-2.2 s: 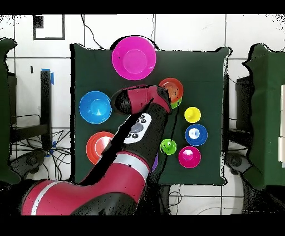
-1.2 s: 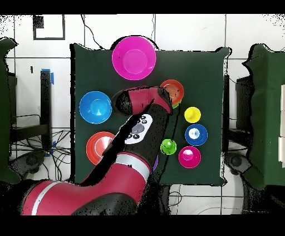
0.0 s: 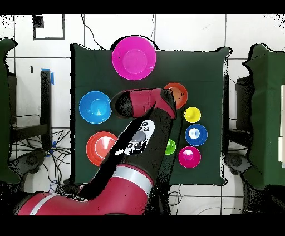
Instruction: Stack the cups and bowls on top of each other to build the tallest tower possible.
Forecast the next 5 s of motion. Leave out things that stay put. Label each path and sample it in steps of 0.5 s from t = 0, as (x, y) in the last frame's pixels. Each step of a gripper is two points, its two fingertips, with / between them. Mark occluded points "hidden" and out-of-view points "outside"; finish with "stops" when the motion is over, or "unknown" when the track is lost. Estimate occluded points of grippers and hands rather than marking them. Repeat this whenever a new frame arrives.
small orange bowl: (175, 96) (174, 98) (174, 104) (174, 107) (174, 108) (174, 107) (175, 102) (175, 98) stops
large green cup: hidden hidden (171, 99) (172, 105) (172, 106) (172, 104) (171, 97) stops
gripper: (160, 94)/(160, 94) (160, 97)/(160, 97) (160, 103)/(160, 103) (161, 107)/(161, 107) (160, 107)/(160, 107) (160, 106)/(160, 106) (161, 100)/(161, 100) (161, 96)/(161, 96) stops

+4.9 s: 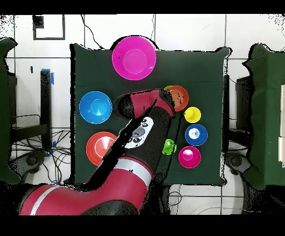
small orange bowl: (176, 98) (175, 98) (175, 98) (175, 97) (175, 96) (175, 96) (175, 96) (175, 94) (175, 89) stops
gripper: (161, 97)/(161, 97) (161, 97)/(161, 97) (161, 97)/(161, 97) (161, 96)/(161, 96) (162, 95)/(162, 95) (162, 95)/(162, 95) (162, 95)/(162, 95) (161, 92)/(161, 92) (161, 87)/(161, 87) stops

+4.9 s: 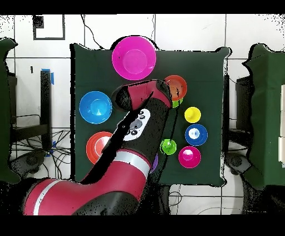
small orange bowl: (174, 88) (174, 88) (174, 88) (173, 91) stops
gripper: (160, 87)/(160, 87) (160, 87)/(160, 87) (160, 87)/(160, 87) (159, 90)/(159, 90) stops

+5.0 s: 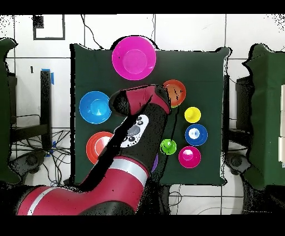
gripper: (159, 92)/(159, 92) (159, 91)/(159, 91) (159, 91)/(159, 91) (155, 91)/(163, 91) (155, 91)/(163, 91) (155, 91)/(163, 91) (155, 91)/(163, 91) (154, 94)/(162, 93) (156, 95)/(164, 94) (160, 93)/(169, 92) (161, 91)/(169, 90)

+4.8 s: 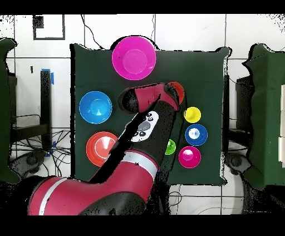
gripper: (161, 91)/(169, 91) (161, 90)/(169, 90) (159, 90)/(167, 90) (156, 87)/(163, 87) (159, 87)/(159, 87) (159, 84)/(159, 84) (156, 84)/(163, 84) (155, 84)/(163, 84) (155, 86)/(164, 85) stops

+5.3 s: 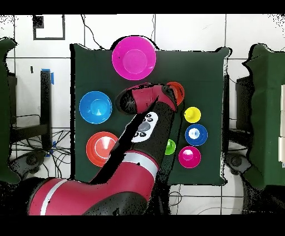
gripper: (155, 86)/(163, 86) (155, 84)/(163, 83) (158, 85)/(166, 84) (163, 88)/(171, 87) (163, 89)/(172, 89) (160, 93)/(169, 92) (158, 95)/(166, 96) (158, 96)/(166, 96) (162, 96)/(162, 96) (158, 96)/(166, 96) (158, 96)/(166, 96)

